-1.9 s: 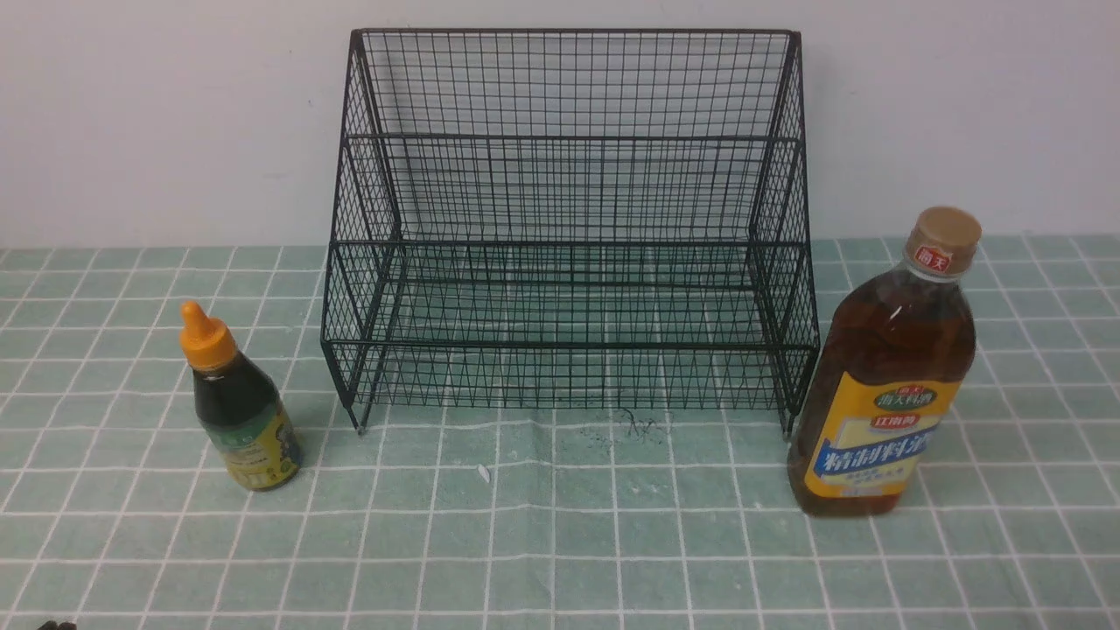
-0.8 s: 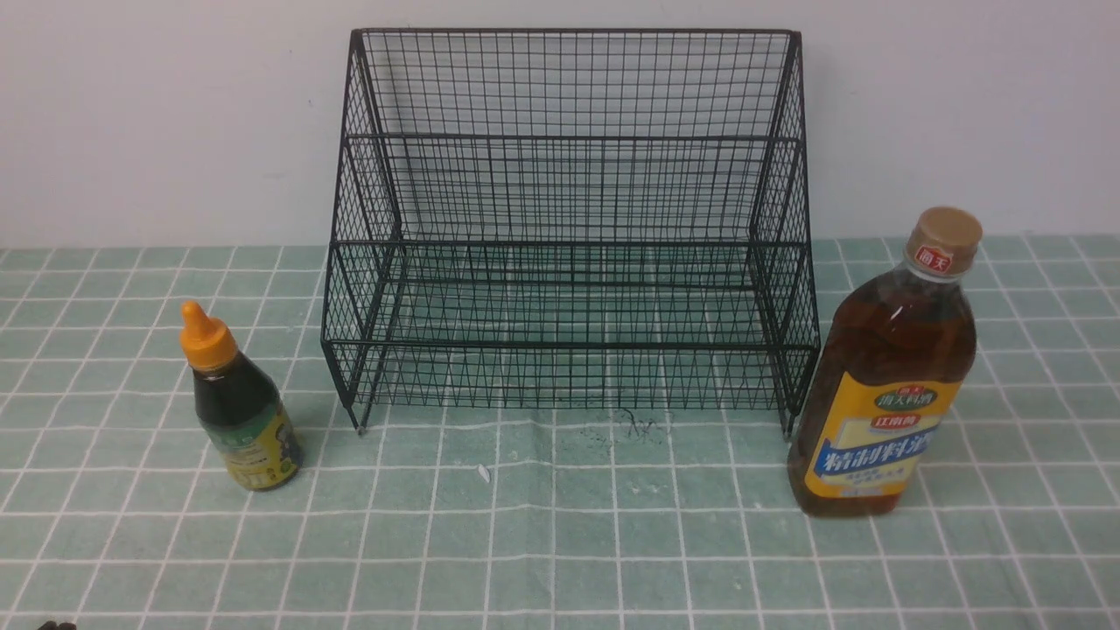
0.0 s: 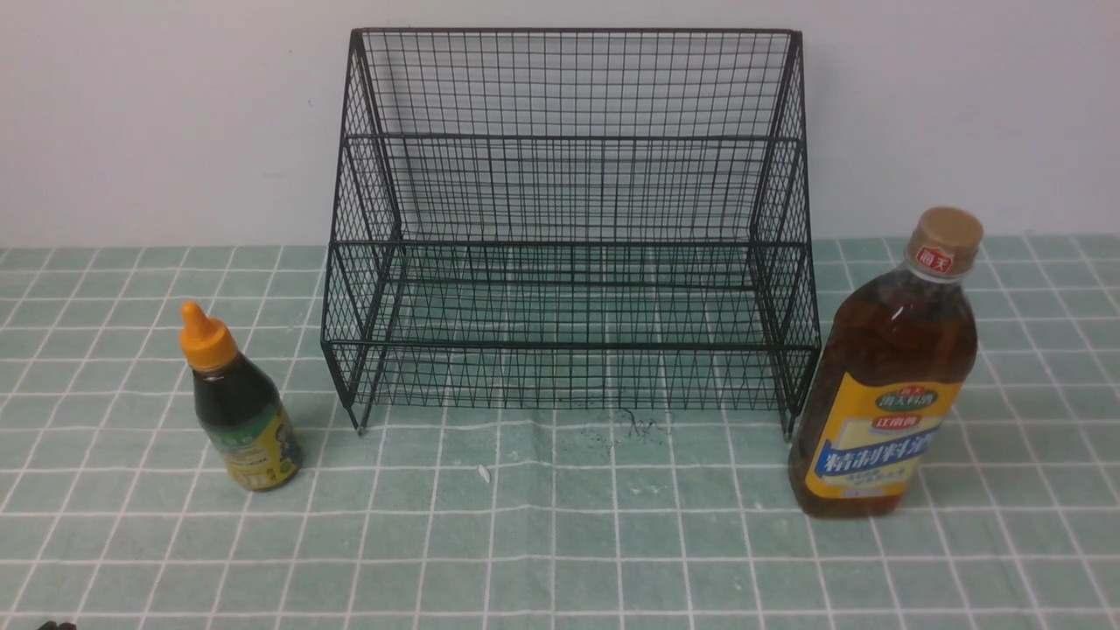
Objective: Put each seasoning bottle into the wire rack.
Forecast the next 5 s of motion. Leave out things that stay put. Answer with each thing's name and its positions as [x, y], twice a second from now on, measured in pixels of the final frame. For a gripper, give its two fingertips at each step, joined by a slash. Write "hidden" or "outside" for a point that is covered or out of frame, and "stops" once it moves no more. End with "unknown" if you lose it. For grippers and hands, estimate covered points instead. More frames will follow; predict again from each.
large amber cooking wine bottle: [887, 371] [887, 371] [887, 371] [901, 377] [955, 362] [940, 195] [844, 175] [783, 181] [778, 225] [773, 245] [747, 245]
robot's right gripper: outside outside [912, 163]/[998, 147] [867, 274]/[938, 257] [984, 215]/[1043, 197] outside outside outside [797, 57]/[845, 52] [765, 83]/[816, 78] outside

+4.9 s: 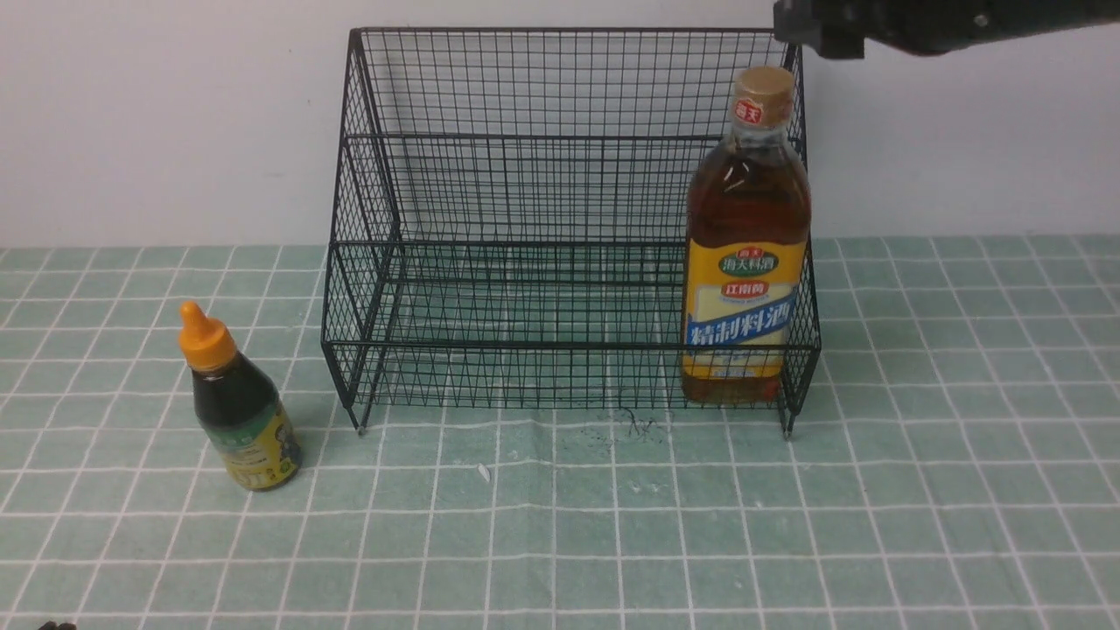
robot's left gripper: outside outside outside outside outside outside outside [46, 598]/[46, 598] outside outside/[21, 357] [133, 280]/[216, 277]
robot's right gripper: [782, 12]/[844, 7] outside outside outside outside outside stops

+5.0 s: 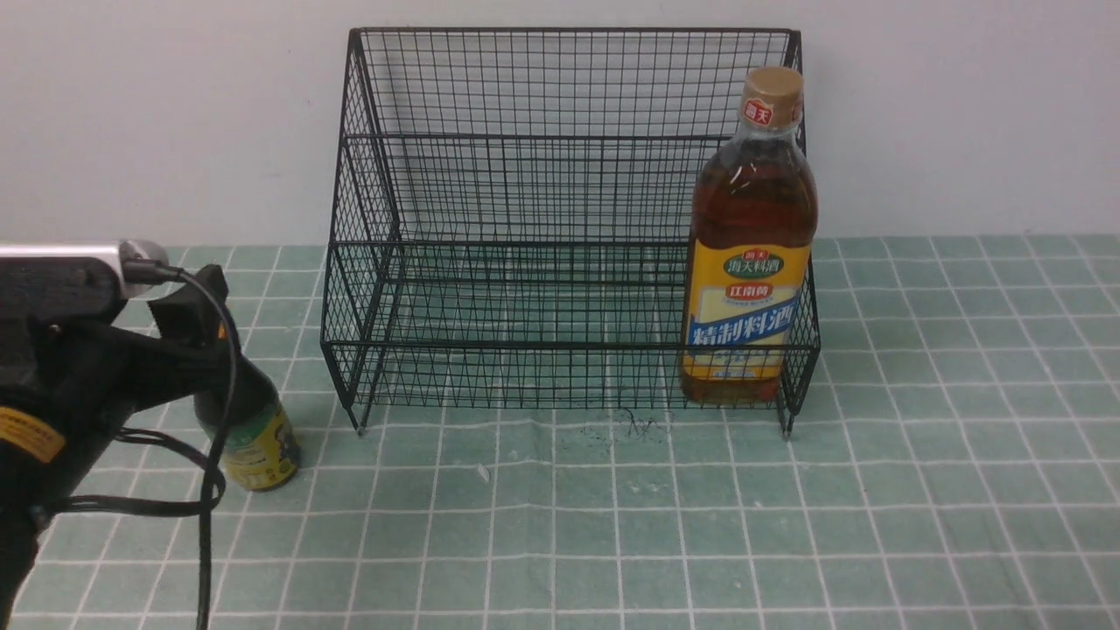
small dark sauce bottle with orange cap: [240, 404] [228, 400] [211, 291] [336, 249] [397, 273] [405, 300] stops
robot's left gripper: [133, 280]/[216, 277] [208, 324]/[246, 322] [142, 131]/[190, 134] [343, 98]/[383, 107] [395, 194]/[429, 200] [381, 198]/[428, 205] [135, 207]/[161, 208] outside outside outside outside

